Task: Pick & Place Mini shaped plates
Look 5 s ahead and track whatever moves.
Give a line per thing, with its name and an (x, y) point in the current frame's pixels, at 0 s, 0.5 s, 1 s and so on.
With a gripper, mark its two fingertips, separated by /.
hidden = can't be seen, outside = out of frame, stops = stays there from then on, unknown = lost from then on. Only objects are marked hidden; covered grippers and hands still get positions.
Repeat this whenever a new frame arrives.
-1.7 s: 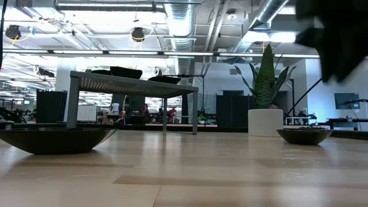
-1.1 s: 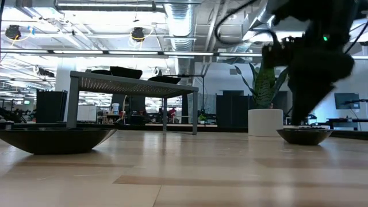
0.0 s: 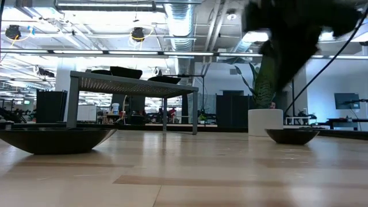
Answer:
black oval mini plate: (292, 136) (292, 134) (291, 126) (292, 136) (291, 136) (279, 127) (236, 93) (199, 75) (168, 64) (163, 77) (164, 79)
robot's right gripper: (276, 94)/(276, 94) (289, 109)/(286, 109) (304, 148)/(295, 138) (292, 121)/(286, 115) (302, 140)/(297, 134) (293, 135)/(292, 135) (230, 79)/(229, 79) (184, 55)/(184, 55) (172, 68)/(172, 68) (170, 73)/(169, 71) (196, 45)/(193, 43)

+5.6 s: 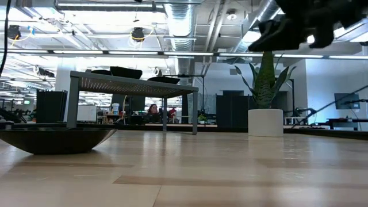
black oval mini plate: (56, 140) (56, 140) (56, 140) (56, 140) (56, 140) (68, 140) (105, 139) (157, 121) (185, 93) (181, 78) (171, 67)
robot's left gripper: outside (163, 29)/(165, 18) (60, 94)/(48, 87) (37, 107)/(16, 110) (35, 126)/(12, 132) (44, 128)/(25, 133) (55, 141)/(51, 142) (138, 109)/(138, 109) (178, 92)/(178, 92) (179, 44)/(179, 44) (169, 56)/(169, 56)
robot's right gripper: (253, 47)/(249, 47) (254, 40)/(251, 41) (253, 39)/(250, 39) (253, 38)/(250, 38) (260, 29)/(256, 31) (267, 23)/(261, 25) stops

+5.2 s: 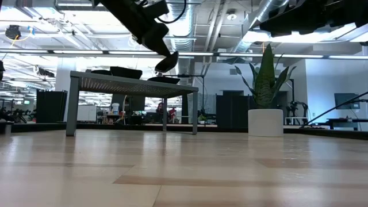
black oval mini plate: (167, 62) (163, 69) (163, 76) (163, 79) stops
robot's left gripper: (170, 55)/(170, 55) (165, 62)/(165, 62) (167, 64)/(168, 65) (187, 42)/(188, 40) outside outside outside outside outside outside outside

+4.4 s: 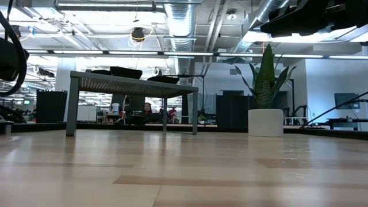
black oval mini plate: hidden hidden hidden hidden hidden hidden hidden hidden hidden (177, 56) (181, 44)
robot's left gripper: outside outside outside outside outside outside outside outside outside (182, 46)/(182, 46) (188, 49)/(189, 49)
robot's right gripper: (267, 27)/(261, 28) (267, 27)/(261, 28) (267, 26)/(261, 28) (267, 26)/(261, 28) (265, 21)/(260, 23) (264, 17)/(259, 19) (264, 17)/(259, 19) (264, 17)/(259, 19) (264, 17)/(259, 19) (264, 17)/(259, 19) (265, 20)/(260, 22)

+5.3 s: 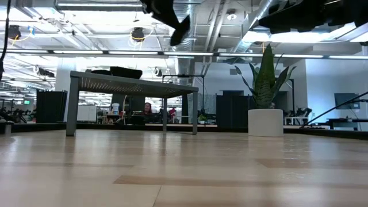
black oval mini plate: (181, 31) (174, 46) (167, 61) (161, 71) (160, 64) (158, 56) (160, 64) (160, 75) (159, 81) stops
robot's left gripper: (182, 30)/(182, 30) (167, 51)/(167, 51) (160, 67)/(160, 67) (164, 67)/(164, 67) (171, 62)/(171, 62) (162, 43)/(162, 43) (156, 66)/(156, 66) (155, 66)/(154, 67) (182, 39)/(182, 38) outside outside
robot's right gripper: (265, 20)/(260, 22) (265, 19)/(259, 20) (265, 19)/(259, 20) (265, 19)/(259, 20) (264, 18)/(259, 19) (264, 18)/(259, 19) (264, 18)/(259, 19) (265, 20)/(260, 21) (265, 20)/(260, 21) (318, 23)/(306, 33) outside

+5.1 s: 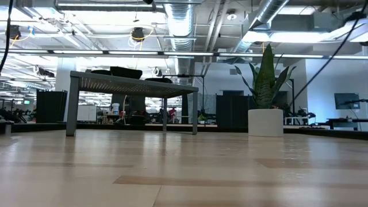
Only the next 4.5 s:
black oval mini plate: hidden hidden hidden hidden hidden (257, 86) (212, 58) (179, 53) (166, 68) (161, 67)
robot's right gripper: outside outside outside outside outside (274, 81)/(273, 81) (224, 59)/(224, 59) (188, 53)/(188, 53) (173, 76)/(173, 76) (171, 71)/(171, 71)

